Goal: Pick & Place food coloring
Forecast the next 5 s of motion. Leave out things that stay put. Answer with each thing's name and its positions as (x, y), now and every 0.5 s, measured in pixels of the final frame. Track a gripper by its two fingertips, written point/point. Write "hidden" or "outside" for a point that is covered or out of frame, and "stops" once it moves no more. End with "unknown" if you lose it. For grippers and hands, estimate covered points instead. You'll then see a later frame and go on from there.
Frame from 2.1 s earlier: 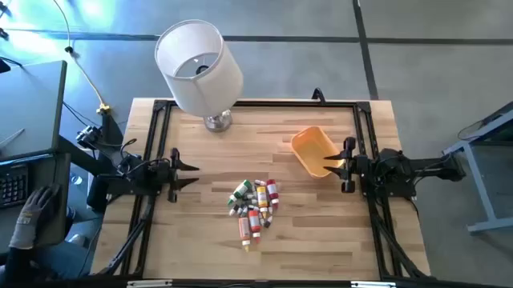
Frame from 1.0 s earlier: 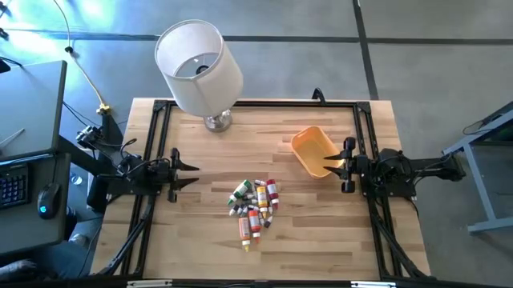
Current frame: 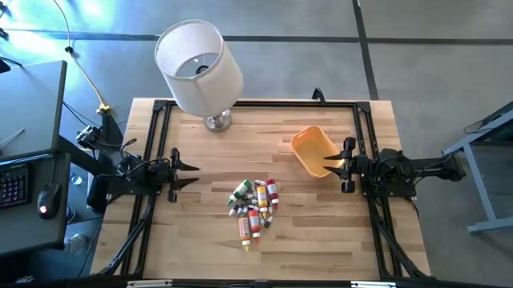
robot's left gripper: (200, 171)/(199, 180) (200, 171)/(199, 180) (200, 171)/(199, 180) (200, 171)/(199, 180) (200, 171)/(199, 180) (200, 171)/(199, 180) (200, 171)/(199, 180) (200, 171)/(199, 180) (200, 171)/(199, 180) (199, 170)/(199, 178) (197, 161)/(198, 169)

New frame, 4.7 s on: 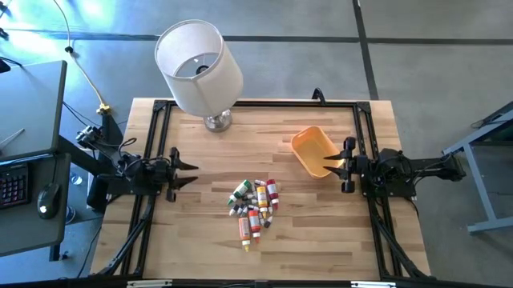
robot's left gripper: (199, 169)/(198, 178) (195, 154)/(198, 162) (196, 155)/(198, 162) (192, 148)/(196, 155) (191, 145)/(194, 152) (188, 141)/(193, 148) stops
robot's right gripper: (323, 166)/(324, 158) (325, 168)/(325, 160) (332, 162)/(332, 154) (342, 156)/(342, 148) (325, 153)/(325, 146) (279, 163)/(280, 156) (260, 175)/(262, 169) (271, 212)/(276, 208) (277, 207)/(282, 203) (277, 203)/(282, 198) (277, 202)/(281, 198)

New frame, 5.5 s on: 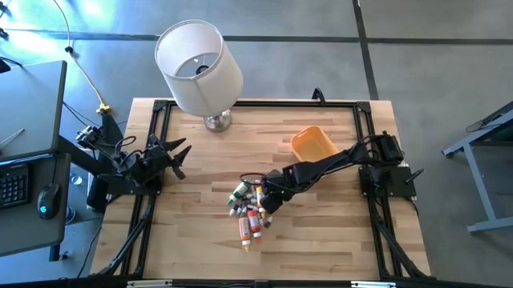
maroon food coloring bottle: hidden hidden hidden hidden hidden (319, 143) (320, 143) (300, 147) (267, 154) (242, 183) (240, 193)
robot's left gripper: (186, 140)/(192, 146) (188, 142)/(193, 148) (188, 142)/(193, 148) (187, 141)/(192, 147) (187, 140)/(191, 146) (189, 143)/(191, 150) (188, 142)/(191, 149) (190, 144)/(193, 152) (193, 156)/(194, 165) (193, 156)/(193, 165) (203, 157)/(205, 165)
robot's right gripper: (274, 203)/(279, 199) (275, 202)/(279, 198) (276, 201)/(280, 196) (285, 193)/(288, 189) (312, 167)/(316, 163) (331, 155)/(335, 152) (323, 151)/(328, 150) (306, 144)/(311, 144) (271, 166)/(273, 163) (248, 200)/(248, 197) (248, 198)/(248, 195)

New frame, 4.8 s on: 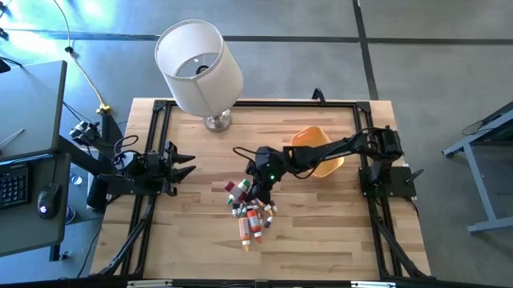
maroon food coloring bottle: (239, 194) (242, 190) (243, 182) (242, 181) (242, 180) (246, 183) (255, 188) (264, 194) (263, 194) (262, 190) (261, 187)
yellow food coloring bottle: (262, 200) (262, 200) (262, 200) (262, 200) (262, 200) (266, 199) (273, 198) (281, 196) stops
robot's left gripper: (197, 160)/(197, 168) (221, 152)/(225, 160) (235, 163)/(238, 171) (233, 157)/(236, 165) (233, 162)/(236, 169) (231, 159)/(235, 166) stops
robot's right gripper: (246, 200)/(247, 197) (250, 196)/(250, 192) (252, 188)/(253, 184) (251, 186)/(251, 182) (250, 179)/(250, 175) (256, 177)/(256, 173) (264, 182)/(264, 178) (269, 181)/(267, 175) (267, 190)/(263, 184) (271, 187)/(267, 181) (271, 188)/(268, 183)

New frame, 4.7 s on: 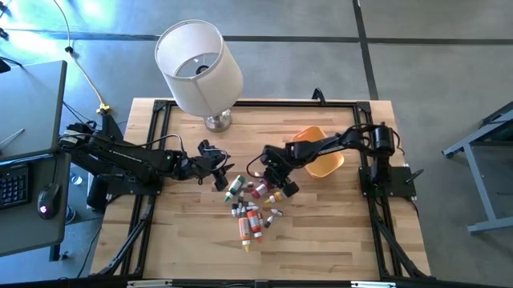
maroon food coloring bottle: (262, 189) (261, 185) (260, 182) hidden hidden hidden hidden hidden hidden (312, 135) (312, 135)
robot's right gripper: (272, 188)/(268, 183) (270, 187)/(267, 182) (273, 177)/(271, 172) (315, 141)/(312, 136) (325, 126)/(320, 123) (323, 129)/(317, 127) (321, 129)/(315, 126) (323, 116)/(317, 113) (315, 126)/(312, 121) (274, 186)/(274, 178) (272, 206)/(270, 199)

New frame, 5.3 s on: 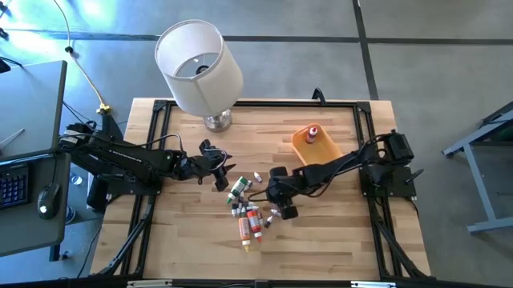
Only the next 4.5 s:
yellow food coloring bottle: hidden hidden hidden hidden hidden hidden hidden hidden (312, 151) (321, 142)
robot's right gripper: (273, 201)/(271, 194) (274, 201)/(272, 195) (279, 203)/(277, 197) (284, 204)/(282, 197) (287, 203)/(283, 194) (290, 200)/(287, 192) (280, 195)/(279, 189) (291, 166)/(291, 160) (304, 146)/(309, 141) (312, 139)/(317, 135)

